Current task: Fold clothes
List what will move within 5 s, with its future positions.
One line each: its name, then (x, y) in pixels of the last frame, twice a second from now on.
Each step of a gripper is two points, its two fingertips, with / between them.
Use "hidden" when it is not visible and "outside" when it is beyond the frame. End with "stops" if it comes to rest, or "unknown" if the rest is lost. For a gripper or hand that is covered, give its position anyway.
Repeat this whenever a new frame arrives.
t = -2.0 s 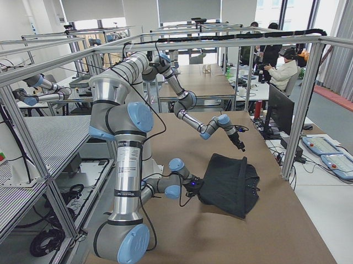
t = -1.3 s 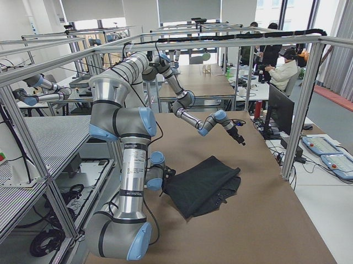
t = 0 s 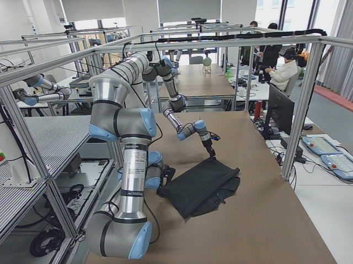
black shirt: (201, 187) (201, 187) (201, 187) (201, 187) (203, 186) (208, 183) (216, 183) (221, 183) stops
left gripper: (159, 195)/(162, 193) (159, 195)/(162, 193) (159, 195)/(162, 193) (159, 195)/(162, 193) (160, 194)/(164, 192) (162, 191)/(166, 188) (164, 190)/(167, 188) (169, 190)/(172, 188) (176, 189)/(179, 188) (184, 189)/(186, 187) (188, 190)/(190, 189)
right gripper: (213, 159)/(215, 158) (214, 158)/(216, 157) (214, 158)/(216, 157) (214, 158)/(216, 157) (217, 159)/(218, 158) (225, 157)/(227, 156) (244, 160)/(246, 159) (252, 161)/(254, 160) (249, 158)/(251, 157) (246, 155)/(248, 154) (244, 154)/(246, 153)

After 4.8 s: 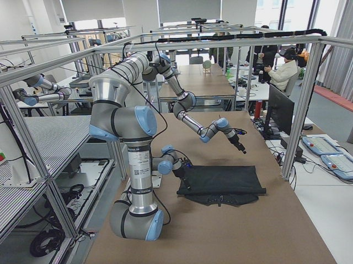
left gripper: (188, 189)/(190, 187) (188, 192)/(190, 190) (189, 195)/(191, 193) (193, 193)/(195, 192) (198, 192)/(200, 191) (203, 192)/(206, 190) (208, 193)/(210, 191) (210, 194)/(213, 192) (213, 194)/(215, 193) (215, 195)/(217, 193) (217, 195)/(218, 194)

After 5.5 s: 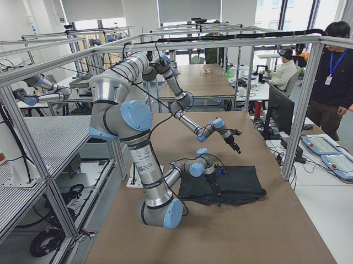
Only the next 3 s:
left gripper: (218, 195)/(220, 194) (222, 198)/(224, 196) (225, 200)/(228, 198) (230, 194)/(234, 192) (239, 196)/(242, 193) (248, 204)/(251, 201) (256, 212)/(260, 208)

